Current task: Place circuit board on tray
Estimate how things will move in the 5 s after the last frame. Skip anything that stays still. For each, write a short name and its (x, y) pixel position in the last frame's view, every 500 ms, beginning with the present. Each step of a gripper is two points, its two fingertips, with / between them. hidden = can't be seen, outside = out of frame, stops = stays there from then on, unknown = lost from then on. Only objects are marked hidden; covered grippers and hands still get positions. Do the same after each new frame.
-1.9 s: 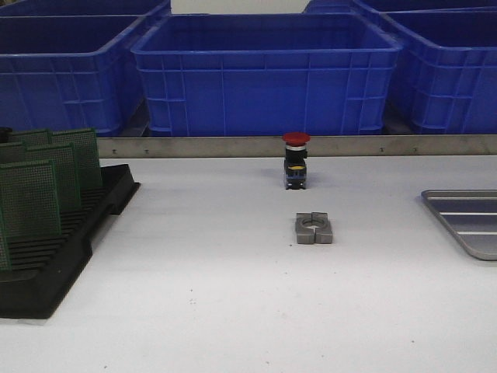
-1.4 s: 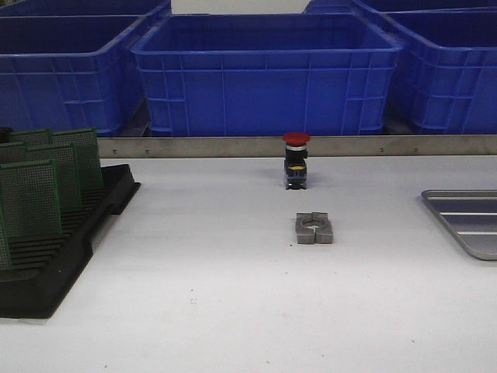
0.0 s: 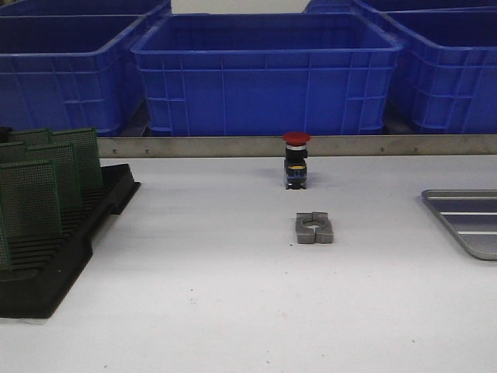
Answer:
green perforated circuit board: (2, 239) (2, 241) (55, 191) (146, 106) (228, 100) (244, 103) (244, 103) (244, 103) (243, 103) (241, 103) (291, 121)
robot's left gripper: outside outside outside (136, 73)/(136, 74) (238, 82)/(237, 82) (239, 81)/(239, 82) (244, 82)/(243, 82) (244, 82)/(243, 82) (244, 82)/(243, 82) (244, 82)/(244, 82) (253, 72)/(237, 85)
robot's right gripper: outside outside outside outside outside outside outside (477, 86)/outside (296, 166)/(321, 136) (262, 142)/(268, 137) (266, 175)/(267, 175)

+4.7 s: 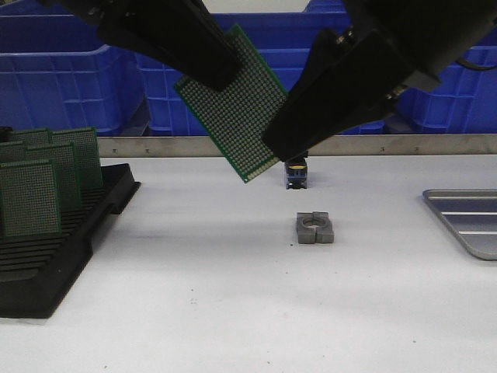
green perforated circuit board: (241, 103) (325, 132) (409, 161) (477, 191) (479, 218) stops
green perforated circuit board: (30, 199) (30, 199) (30, 199) (30, 199) (30, 199) (30, 199) (30, 199) (29, 195) (87, 156) (191, 131) (223, 112)
robot's left gripper: (245, 80)/(241, 83) (254, 69)/(241, 83) (255, 68)/(242, 82) (255, 68)/(242, 82) (204, 65)/(191, 78) (41, 119)/(12, 145) (58, 167)/(39, 192) (52, 208)/(44, 216) (113, 128)/(112, 128) (218, 113)/(217, 113) (266, 78)/(266, 78)
robot's right gripper: (260, 145)/(261, 144) (315, 174)/(316, 174) (486, 145)/(487, 145) outside (486, 214)/outside (490, 214)/outside (490, 214)/outside (490, 214)/outside (488, 202)/outside (407, 177)/(438, 154) (289, 172)/(312, 146)

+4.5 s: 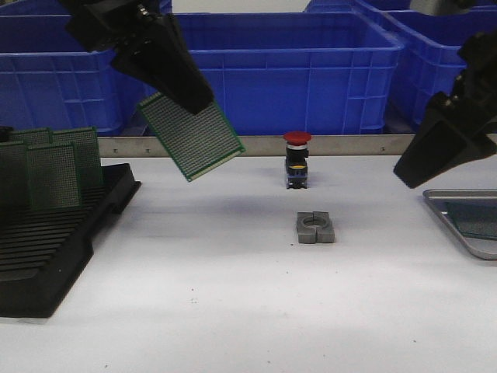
green perforated circuit board: (191, 131) (223, 112) (243, 100) (254, 115) (320, 139) (446, 163) (486, 198) (483, 217) stops
robot's left gripper: (218, 113)/(217, 113) (266, 78)/(266, 78) (269, 75)/(269, 75) (269, 73)/(268, 75) (270, 72)/(268, 76) (270, 72)/(268, 76) (270, 72)/(268, 76) (266, 73)/(266, 73) (197, 56)/(197, 56) outside outside
robot's right gripper: (407, 177)/(438, 154) (289, 172)/(312, 146) (243, 120)/(271, 111) (253, 115)/(254, 115) (322, 171)/(323, 172) (490, 171)/(491, 171) outside (493, 189)/outside (482, 141)/(482, 141) outside outside

